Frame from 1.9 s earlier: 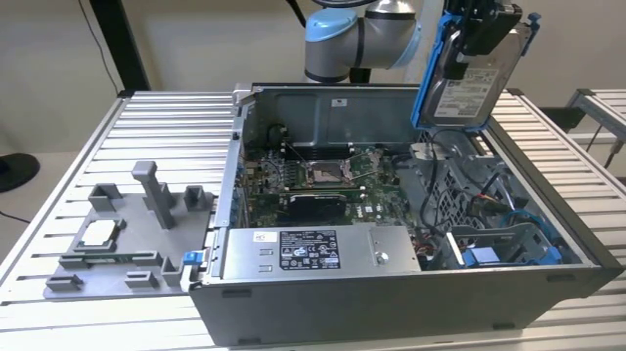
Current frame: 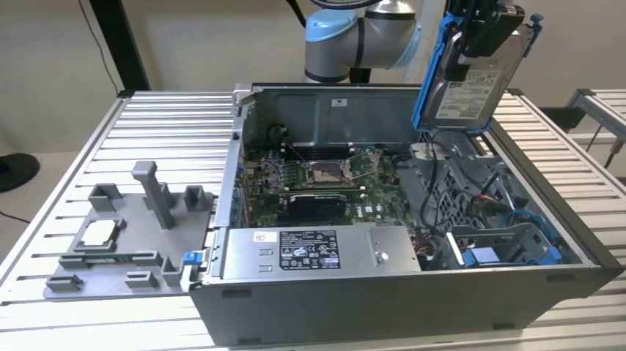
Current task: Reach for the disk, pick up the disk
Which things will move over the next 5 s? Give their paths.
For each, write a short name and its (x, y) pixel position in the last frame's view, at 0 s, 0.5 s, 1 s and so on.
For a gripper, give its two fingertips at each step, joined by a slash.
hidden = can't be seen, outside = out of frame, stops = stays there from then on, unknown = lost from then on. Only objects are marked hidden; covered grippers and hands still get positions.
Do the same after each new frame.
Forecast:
hard disk in blue caddy: (471, 76) (472, 77) (473, 77) (474, 80) (475, 81) (476, 82) (479, 85) (482, 88) (485, 91) (487, 94) (488, 95)
gripper: (457, 72)/(457, 72) (457, 73)/(457, 73) (459, 75)/(459, 75) (460, 76)/(460, 76) (461, 77)/(461, 77) (462, 79)/(462, 79) (465, 82)/(465, 82) (467, 85)/(467, 85) (471, 89)/(471, 89) (473, 92)/(473, 92) (475, 94)/(475, 94)

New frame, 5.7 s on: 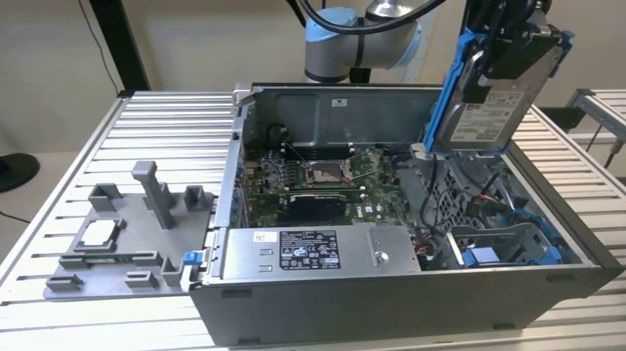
hard disk in blue caddy: (490, 97) (494, 101) (501, 107) (507, 113) (511, 117) (515, 121) (518, 126) (522, 130) (528, 135) (533, 142) (539, 150)
gripper: (475, 95)/(475, 95) (479, 100)/(479, 100) (486, 108)/(486, 108) (491, 115)/(491, 115) (495, 119)/(495, 119) (499, 124)/(499, 124) (503, 128)/(503, 128) (507, 133)/(507, 133) (511, 139)/(511, 139) (516, 145)/(516, 145) (523, 153)/(523, 153)

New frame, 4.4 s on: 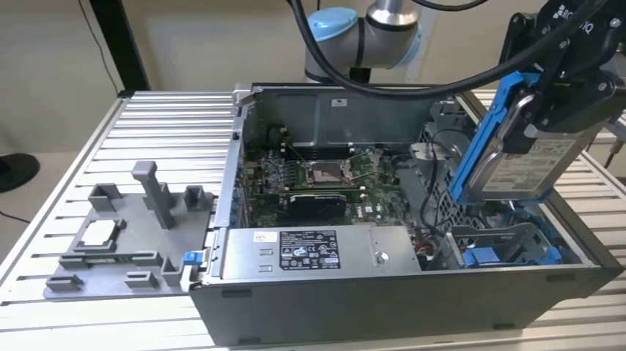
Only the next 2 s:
hard disk in blue caddy: (532, 140) (538, 149) (544, 156) (549, 162) (551, 166)
gripper: (515, 144)/(515, 144) (521, 151)/(521, 151) (528, 160)/(528, 160) (532, 167)/(532, 167) (533, 170)/(533, 170)

